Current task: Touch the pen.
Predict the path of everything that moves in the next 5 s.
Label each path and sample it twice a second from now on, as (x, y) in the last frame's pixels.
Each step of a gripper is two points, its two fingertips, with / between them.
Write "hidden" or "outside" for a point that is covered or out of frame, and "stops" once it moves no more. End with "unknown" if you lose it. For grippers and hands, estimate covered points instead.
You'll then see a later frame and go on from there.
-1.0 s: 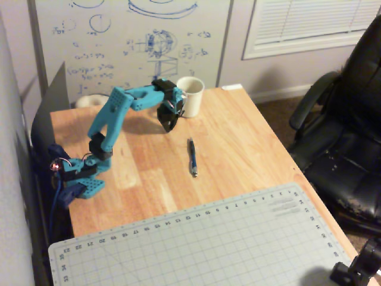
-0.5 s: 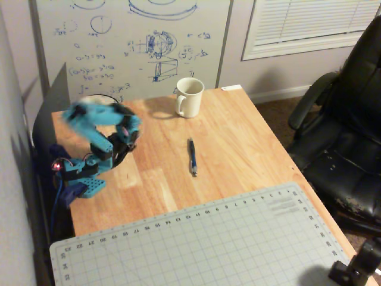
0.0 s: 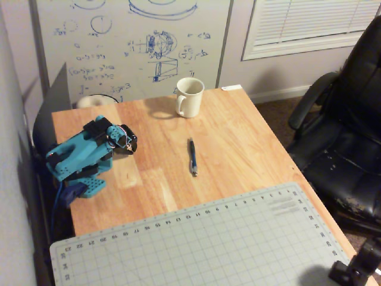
robot gripper: (130, 154)/(133, 153) (130, 154)/(133, 153) (130, 154)/(133, 153) (131, 154)/(133, 153) (133, 149)/(136, 147) (144, 136)/(147, 135) (162, 133)/(165, 131) (178, 138)/(180, 136) (185, 149)/(188, 147) (194, 154)/(196, 153) (194, 159)/(196, 158)

